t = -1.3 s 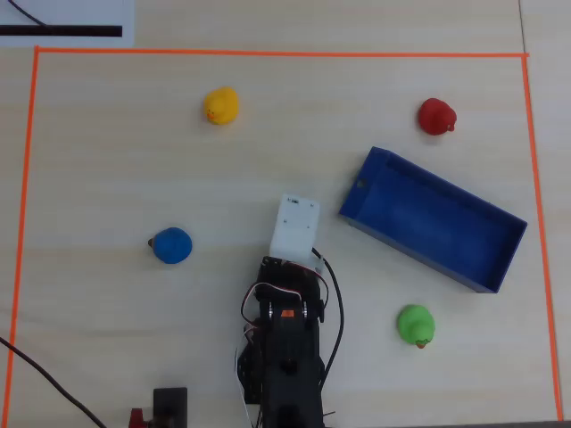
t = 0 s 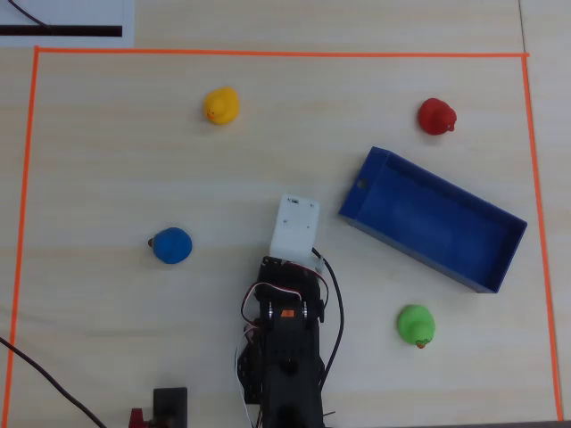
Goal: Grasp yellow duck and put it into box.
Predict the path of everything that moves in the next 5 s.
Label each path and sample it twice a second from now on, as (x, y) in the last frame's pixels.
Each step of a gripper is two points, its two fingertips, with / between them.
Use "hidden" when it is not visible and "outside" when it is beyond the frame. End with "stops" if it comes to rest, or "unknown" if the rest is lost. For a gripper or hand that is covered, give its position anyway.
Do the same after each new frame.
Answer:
yellow duck: (221, 105) (221, 105) (221, 105) (221, 105) (221, 105) (221, 105) (221, 105) (221, 105) (221, 105) (223, 104) (246, 97)
gripper: (284, 264)/(284, 264) (284, 264)/(284, 264) (284, 264)/(284, 264) (284, 264)/(284, 264) (282, 262)/(282, 262) (278, 218)/(246, 211) (242, 147)/(198, 131) (230, 131)/(191, 113) (225, 113)/(187, 95) (235, 108)/(210, 95) (240, 107)/(236, 105)

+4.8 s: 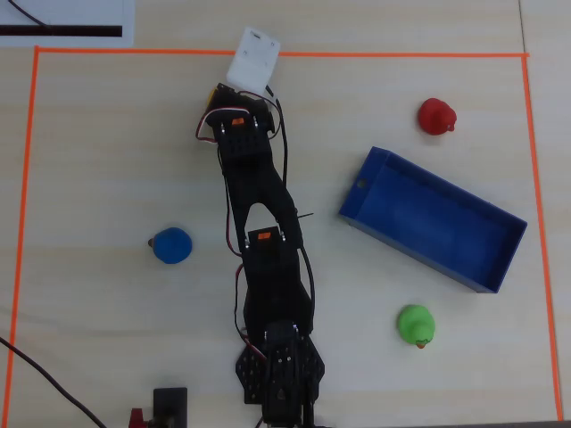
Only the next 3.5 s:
yellow duck: (224, 103) (279, 88) (368, 125) (457, 188) (455, 216) hidden (439, 226) (439, 226)
gripper: (235, 103)/(231, 101) (273, 89)/(269, 87) (441, 128)/(437, 125) (468, 197)/(465, 193) (464, 222)/(461, 218) (454, 231)/(434, 205) (350, 182)/(349, 182) (283, 246)/(283, 246)

